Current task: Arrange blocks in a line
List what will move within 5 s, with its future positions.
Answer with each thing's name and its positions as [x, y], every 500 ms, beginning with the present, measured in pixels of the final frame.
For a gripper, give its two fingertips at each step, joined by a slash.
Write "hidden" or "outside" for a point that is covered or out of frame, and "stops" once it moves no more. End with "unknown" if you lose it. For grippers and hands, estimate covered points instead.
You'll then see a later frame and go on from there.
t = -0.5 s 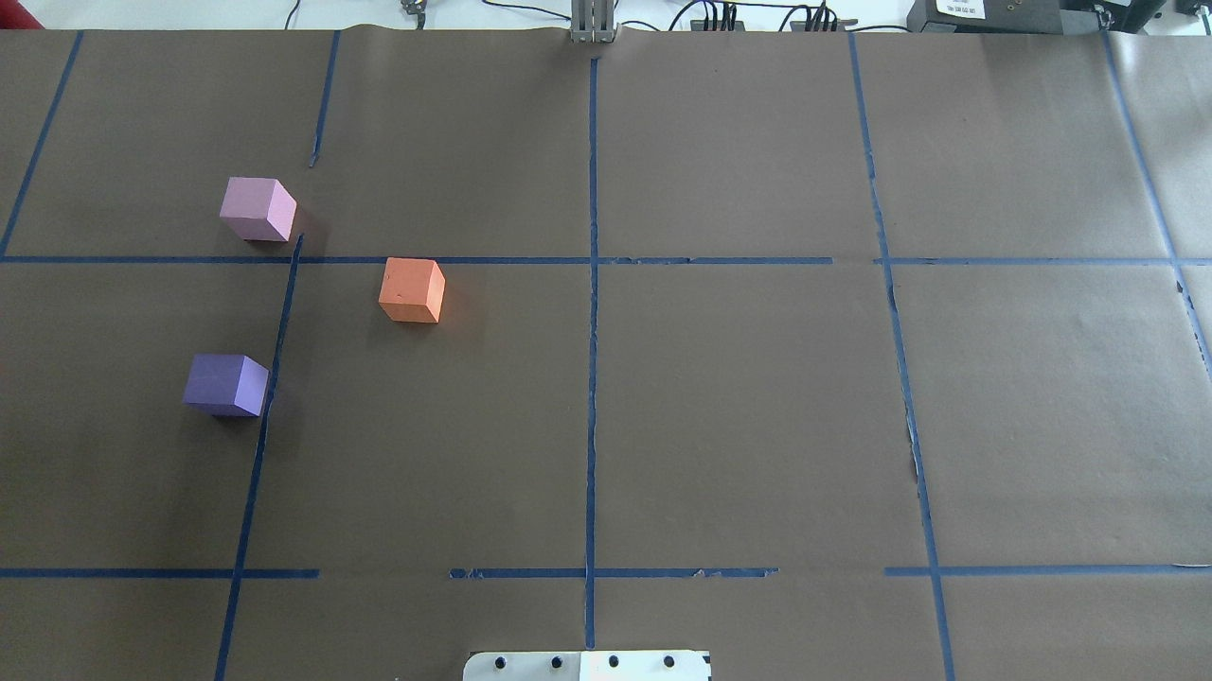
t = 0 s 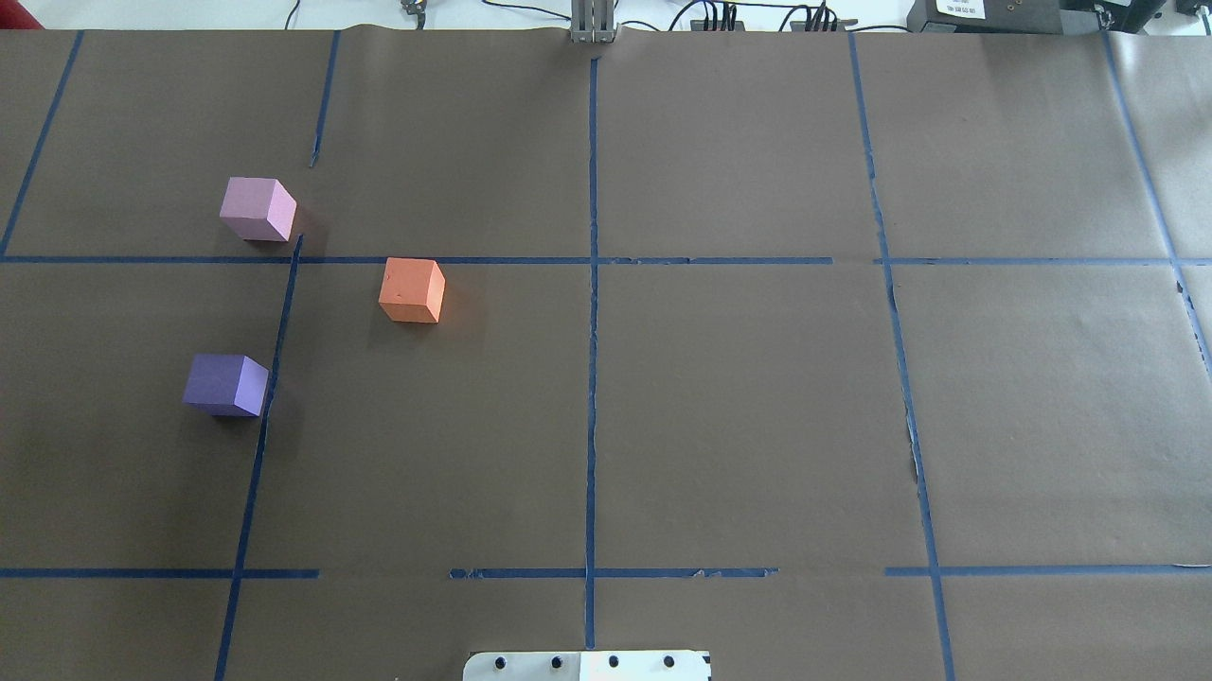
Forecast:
orange block: [411, 289] [411, 289] [411, 289] [411, 289] [411, 289] [411, 289] [390, 285] [309, 270] [251, 283] [242, 291] [242, 291]
robot's left gripper: outside outside [48, 147]/[114, 161] [286, 198]/[354, 201] [362, 255]/[429, 254] [378, 290]/[444, 289] [390, 291]/[436, 291] [290, 270]/[331, 269] [223, 286]/[263, 287] [205, 274]/[272, 276] [87, 194]/[159, 201]

